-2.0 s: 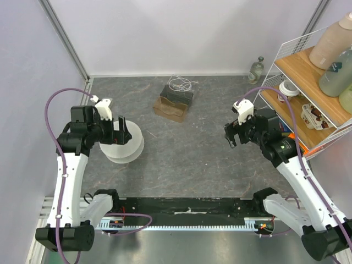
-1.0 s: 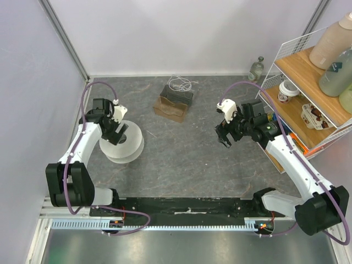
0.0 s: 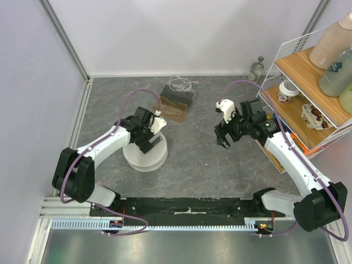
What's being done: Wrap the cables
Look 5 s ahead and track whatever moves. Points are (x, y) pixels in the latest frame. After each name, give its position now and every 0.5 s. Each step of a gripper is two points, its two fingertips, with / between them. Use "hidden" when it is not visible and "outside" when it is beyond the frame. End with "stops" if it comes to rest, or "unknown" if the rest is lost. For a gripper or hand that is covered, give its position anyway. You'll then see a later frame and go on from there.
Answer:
white plastic spool: (145, 151) (174, 155) stops
thin white cable: (180, 85) (180, 85) (180, 85) (180, 85) (180, 85) (180, 85) (180, 85) (180, 85) (185, 82) (192, 71) (224, 73)
robot's left gripper: (137, 135)/(147, 148) (171, 135)/(180, 149) (146, 111)/(159, 122) (150, 120)/(160, 127) (143, 116)/(153, 120) (143, 115)/(153, 120) (144, 115)/(154, 119) (144, 116)/(154, 119) (141, 110)/(152, 114) (139, 105)/(150, 109) (147, 102)/(155, 110)
robot's right gripper: (217, 142)/(228, 129) (217, 140)/(229, 128) (207, 122)/(219, 111) (189, 91)/(196, 83) (183, 89)/(187, 80) (182, 83)/(185, 75) (186, 84)/(189, 76) (184, 79)/(185, 78) (187, 51)/(187, 51) outside outside

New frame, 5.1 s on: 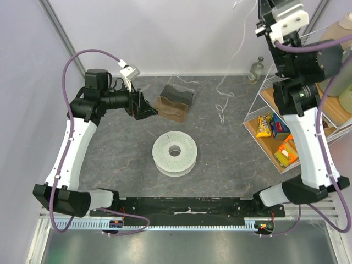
thin white cable: (229, 74) (225, 111) (209, 139) (204, 141) (203, 140) (203, 140) (203, 140) (201, 135) (201, 136) stops
robot's left gripper: (149, 103)/(158, 111) (166, 102)/(170, 116) (180, 112)/(180, 129) (195, 115)/(198, 125) (203, 113)/(206, 119) (206, 115)/(206, 115) (201, 107)/(201, 107) (200, 100)/(200, 100) (200, 103)/(200, 103) (201, 106)/(201, 106) (201, 107)/(201, 107)
robot's right gripper: outside (232, 56)/(232, 56) (214, 103)/(214, 103) (214, 109)/(214, 109) (213, 107)/(213, 107) (212, 107)/(212, 107) (212, 117)/(212, 117) (210, 123)/(221, 106) (205, 109)/(218, 85) (195, 114)/(204, 95) (198, 110)/(204, 98)

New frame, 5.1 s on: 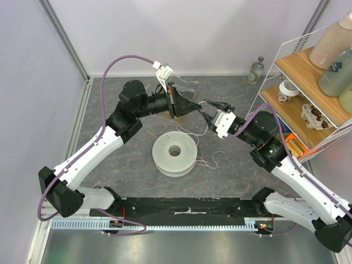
white plastic spool: (175, 153) (175, 153) (175, 153) (175, 153) (175, 153) (173, 157) (171, 160) (171, 160) (168, 154) (162, 148) (165, 160)
thin white cable: (200, 139) (200, 137) (201, 140) (203, 148) (204, 152) (206, 156) (206, 159) stops
robot's left gripper: (202, 106)/(202, 106) (200, 105)/(200, 105) (187, 102)/(189, 105) (176, 113)/(181, 120) (156, 139)/(161, 139) (159, 140)/(163, 140) (154, 135)/(159, 136) (156, 144)/(159, 143) (161, 146)/(161, 146) (155, 136)/(155, 136) (161, 160)/(161, 160)
robot's right gripper: (199, 109)/(204, 100) (204, 104)/(204, 104) (204, 109)/(204, 109) (206, 127)/(206, 127) (215, 138)/(215, 138) (217, 137)/(217, 137) (217, 137)/(217, 137) (216, 135)/(216, 135) (213, 136)/(213, 136) (215, 130)/(215, 130) (207, 148)/(207, 148)

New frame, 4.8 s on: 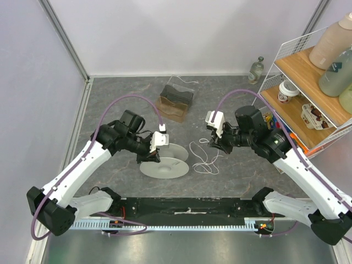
thin white cable: (206, 160) (205, 161) (204, 161) (203, 162) (201, 162) (201, 162) stops
robot's left gripper: (160, 160)/(160, 160) (162, 154)/(162, 159) (160, 149)/(160, 162) (148, 129)/(152, 140) (156, 136)/(158, 145) (162, 143)/(163, 150) (165, 145)/(165, 152) (168, 147)/(168, 153) (168, 147)/(168, 149) stops
robot's right gripper: (208, 144)/(208, 144) (202, 151)/(202, 151) (197, 151)/(197, 151) (193, 152)/(193, 152) (183, 156)/(183, 156) (178, 153)/(178, 153) (174, 153)/(174, 153) (172, 155)/(172, 155) (169, 156)/(169, 156) (169, 155)/(169, 155) (173, 155)/(180, 149)

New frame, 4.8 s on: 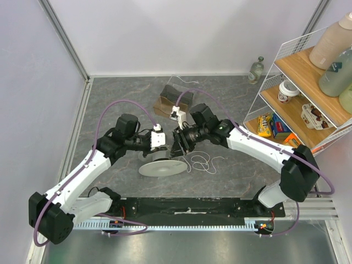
white plastic spool: (162, 161) (160, 157) (155, 149) (153, 143) (153, 140) (154, 131) (152, 121) (142, 94) (142, 87) (145, 86) (146, 84)
thin white cable: (200, 162) (196, 160) (194, 157) (192, 155) (191, 154) (192, 154) (191, 150) (188, 142) (182, 144) (171, 142) (167, 141)
robot's left gripper: (167, 148)/(167, 148) (163, 146)/(163, 146) (156, 133)/(156, 133) (150, 125)/(150, 125) (151, 123)/(151, 123) (150, 113)/(150, 113) (143, 101)/(143, 101) (124, 75)/(124, 75) (123, 68)/(123, 68) (124, 67)/(124, 67) (123, 64)/(123, 64)
robot's right gripper: (169, 156)/(173, 153) (191, 139)/(202, 130) (204, 147)/(214, 132) (216, 166)/(218, 151) (212, 171)/(212, 158) (204, 165)/(204, 163) (207, 159)/(207, 159) (215, 158)/(215, 158) (214, 165)/(216, 146) (184, 146)/(190, 128) (171, 156)/(176, 141)

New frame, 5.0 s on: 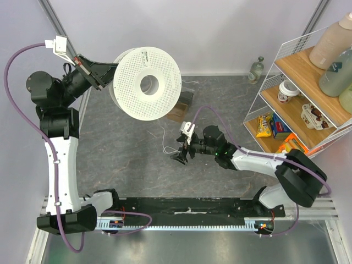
white plastic spool: (146, 84) (144, 83) (135, 81) (135, 93) (141, 120) (146, 144) (147, 147) (147, 135) (149, 110) (145, 94) (149, 105)
thin white cable: (167, 141) (167, 141) (169, 142) (166, 145) (171, 134) (180, 118) (190, 112) (206, 108) (209, 112) (196, 130) (172, 149)
robot's left gripper: (123, 64)/(123, 64) (123, 64)/(123, 64) (114, 66)/(114, 66) (110, 76)/(110, 76) (139, 107)/(139, 107) (146, 128)/(146, 128) (141, 130)/(141, 130) (137, 117)/(137, 117) (132, 92)/(132, 92) (121, 82)/(121, 82) (127, 92)/(127, 92)
robot's right gripper: (171, 156)/(177, 141) (169, 155)/(170, 151) (177, 158)/(177, 158) (188, 165)/(188, 165) (184, 134)/(184, 134) (197, 101)/(197, 101) (221, 86)/(221, 86) (230, 94)/(230, 94) (224, 110)/(224, 110) (204, 133)/(204, 133) (172, 157)/(172, 157)

